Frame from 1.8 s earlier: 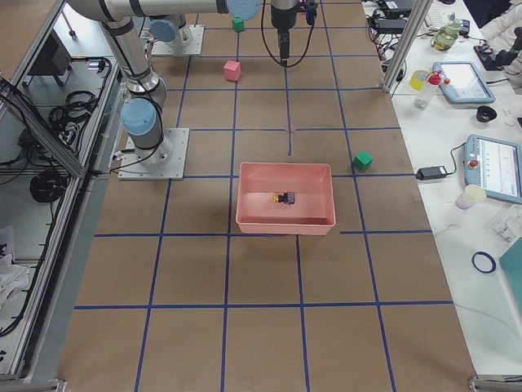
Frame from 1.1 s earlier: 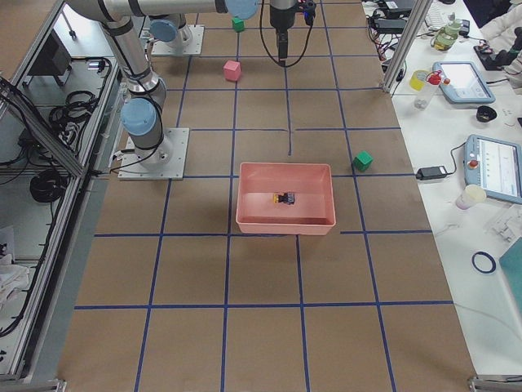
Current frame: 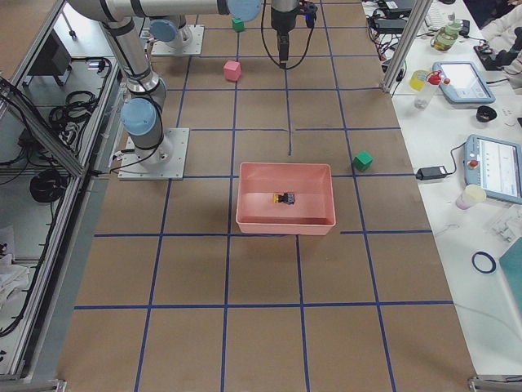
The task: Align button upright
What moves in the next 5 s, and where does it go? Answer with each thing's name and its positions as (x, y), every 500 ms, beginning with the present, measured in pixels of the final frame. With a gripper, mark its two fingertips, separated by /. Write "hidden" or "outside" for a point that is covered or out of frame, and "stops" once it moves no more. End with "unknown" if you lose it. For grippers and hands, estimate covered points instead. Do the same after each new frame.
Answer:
robot's right gripper: (281, 50)/(283, 67) (283, 60)/(284, 76) (289, 90)/(292, 108) (299, 135)/(301, 155) (294, 157)/(297, 178) (294, 180)/(295, 201) (287, 183)/(287, 204) (285, 188)/(285, 208) (283, 191)/(283, 210) (282, 198)/(282, 207) (285, 195)/(284, 204)

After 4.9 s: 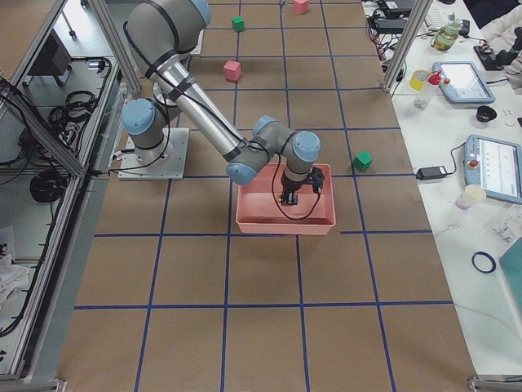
yellow-capped black push button: (286, 198) (289, 181) (290, 145) (291, 97) (292, 74) (293, 66) hidden (299, 82) stops
robot's right gripper: (285, 196)/(284, 205) (285, 182)/(285, 191) (287, 146)/(288, 155) (287, 98)/(290, 105) (288, 68)/(291, 75) (291, 66)/(294, 73) (294, 69)/(297, 76) (295, 74)/(297, 81) stops

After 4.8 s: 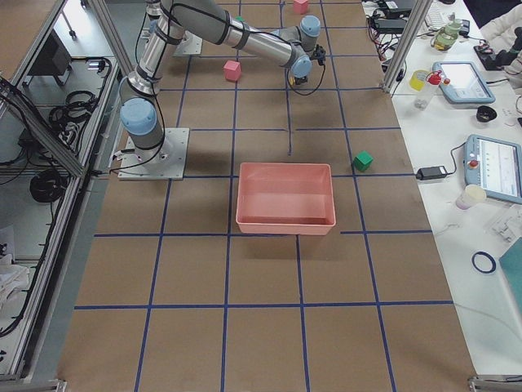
robot's left gripper: outside outside outside outside (288, 7)/(291, 19) (287, 34)/(291, 45) (291, 54)/(296, 64) (293, 65)/(299, 76) (295, 68)/(300, 80) (295, 70)/(300, 82) (291, 75)/(296, 86)
robot's right gripper: (296, 78)/(297, 85) (297, 78)/(299, 85) (298, 76)/(299, 85) (298, 63)/(302, 79) (298, 65)/(303, 82) (288, 70)/(295, 86) (280, 63)/(288, 80) (283, 57)/(287, 74) (277, 55)/(279, 73) (273, 56)/(275, 72) (274, 54)/(274, 70)

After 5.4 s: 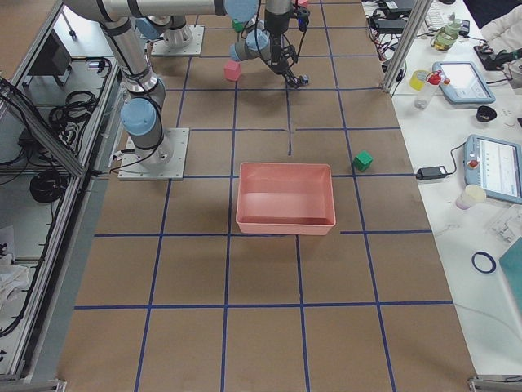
yellow-capped black push button: (299, 81) (300, 78) (300, 76) (300, 69) (297, 67) (292, 75) (289, 81) stops
robot's left gripper: (291, 77)/(295, 86) (291, 77)/(294, 83) (293, 74)/(296, 80) (292, 66)/(295, 72) (290, 63)/(294, 68) (283, 74)/(290, 77) (282, 79)/(289, 82) (279, 74)/(294, 80) (284, 44)/(298, 52) outside/(283, 11) outside

